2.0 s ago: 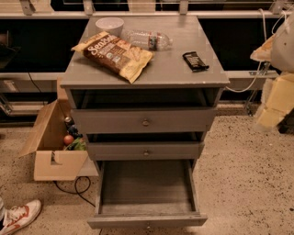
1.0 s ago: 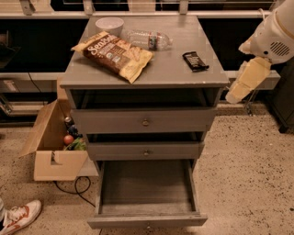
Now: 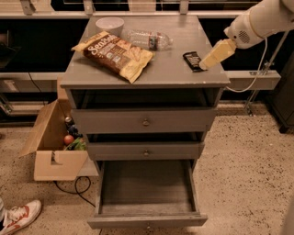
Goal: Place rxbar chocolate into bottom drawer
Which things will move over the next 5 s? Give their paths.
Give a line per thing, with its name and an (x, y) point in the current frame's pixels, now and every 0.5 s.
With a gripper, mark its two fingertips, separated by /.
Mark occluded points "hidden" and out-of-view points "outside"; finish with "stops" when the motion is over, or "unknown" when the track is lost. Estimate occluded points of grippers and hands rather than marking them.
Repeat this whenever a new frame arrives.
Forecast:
black rxbar chocolate bar: (196, 61) (196, 61) (196, 61) (196, 61) (196, 61) (195, 61) (193, 58) (189, 55) (190, 48) (182, 63) (179, 76)
robot gripper with yellow fingers: (202, 67)/(205, 59) (192, 66)/(196, 58) (182, 64)/(187, 57) (177, 65)/(182, 57) (180, 67)/(186, 58) (183, 66)/(187, 59) (183, 63)/(186, 56) (182, 58)/(185, 52) (184, 52)/(186, 45) (177, 67)/(180, 60) (175, 81)/(177, 72)

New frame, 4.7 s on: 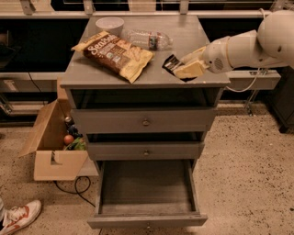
black rxbar chocolate bar: (180, 68) (179, 80) (177, 110) (174, 140) (171, 146) (166, 156) (154, 176) (144, 189) (136, 193) (130, 193) (124, 193)
robot gripper with yellow fingers: (175, 73)/(178, 64) (175, 85)/(177, 75) (173, 115)/(175, 104) (170, 145)/(173, 133) (168, 151)/(170, 138) (163, 161)/(166, 148) (152, 181)/(155, 169) (141, 193)/(144, 183) (133, 197)/(136, 188) (127, 197)/(131, 188) (121, 196)/(125, 189)

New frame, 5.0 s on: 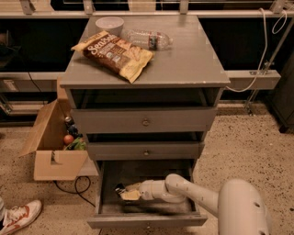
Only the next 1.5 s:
black rxbar chocolate bar: (124, 193) (126, 196) (128, 199) (130, 201)
robot gripper with yellow fingers: (121, 196)/(125, 189) (121, 197)/(127, 187) (121, 197)/(129, 185) (121, 197)/(130, 184)

